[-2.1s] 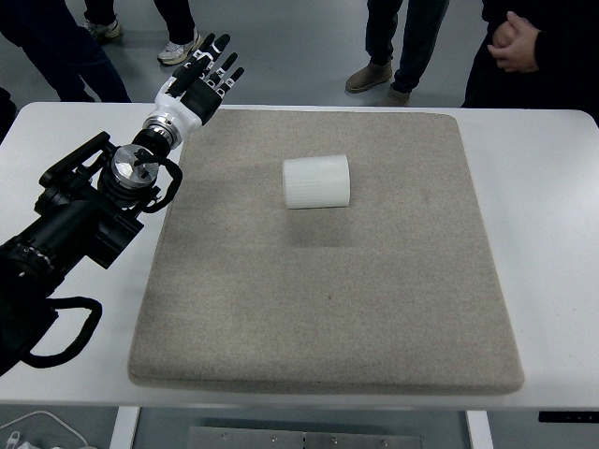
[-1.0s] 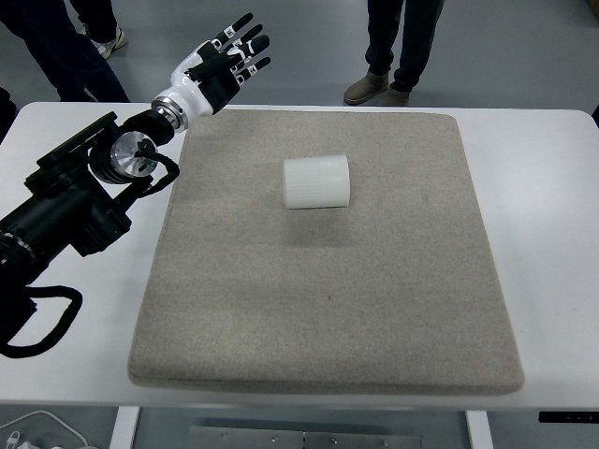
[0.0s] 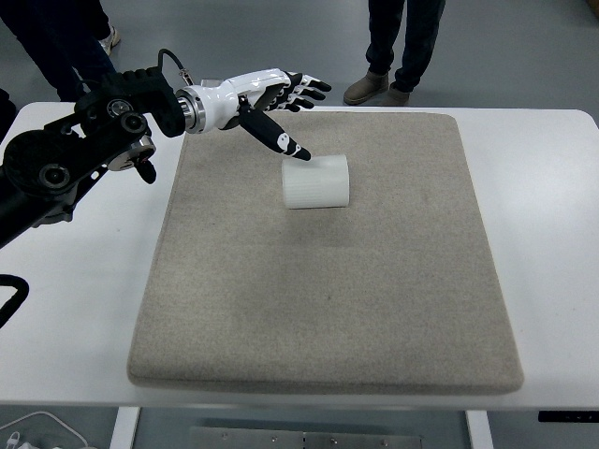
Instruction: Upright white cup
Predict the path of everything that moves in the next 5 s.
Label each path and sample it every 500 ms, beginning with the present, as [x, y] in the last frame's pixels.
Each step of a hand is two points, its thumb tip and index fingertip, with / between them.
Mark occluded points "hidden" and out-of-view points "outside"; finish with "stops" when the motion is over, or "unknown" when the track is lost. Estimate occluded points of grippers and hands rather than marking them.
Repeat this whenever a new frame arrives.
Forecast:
white cup: [316, 181] [316, 181] [316, 181] [316, 181] [316, 181] [315, 185] [318, 173] [325, 148] [313, 88] [284, 72] [232, 62]
black and white robot hand: [310, 158]/[330, 89] [313, 187]/[341, 124] [320, 199]/[350, 140] [324, 204]/[353, 146] [325, 207]/[354, 151] [326, 211]/[354, 161] [332, 196]/[357, 148] [342, 166]/[360, 116] [325, 96]/[338, 44] [289, 76]/[294, 19] [234, 63]/[228, 7]

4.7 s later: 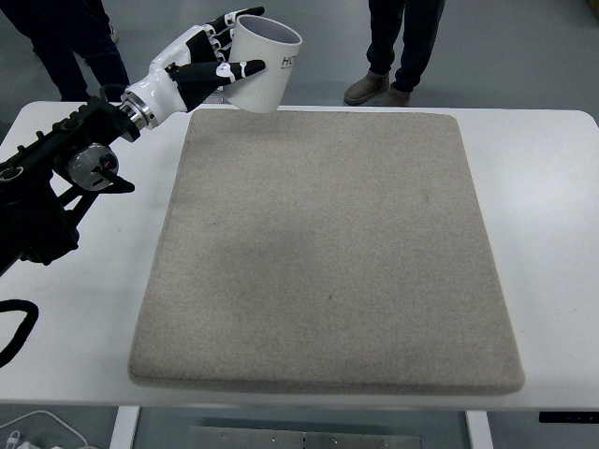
white cup: [262, 64] [212, 61] [216, 95] [223, 126] [227, 148] [231, 152] [236, 155] [233, 155] [232, 155] [226, 158] [223, 158]
black and white robot hand: [265, 65]/[264, 9] [214, 62]/[205, 6] [219, 97]/[207, 45] [226, 127]/[217, 78] [230, 151]/[224, 103] [236, 154]/[228, 107] [242, 158]/[234, 110] [240, 158]/[231, 110] [240, 158]/[227, 106] [241, 158]/[225, 103] [242, 150]/[226, 92]

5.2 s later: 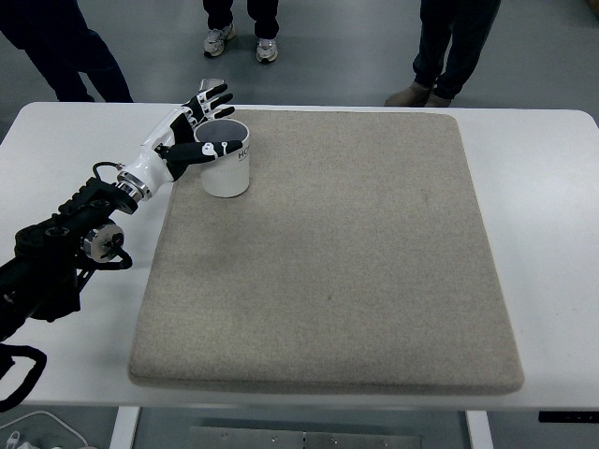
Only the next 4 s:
black and white robot hand: [242, 144]/[226, 86] [244, 136]/[228, 77] [245, 117]/[230, 56] [232, 67]/[213, 19] [204, 21]/[182, 0] [185, 15]/[164, 8] [183, 32]/[167, 26] [170, 40]/[168, 35] [160, 52]/[176, 34]

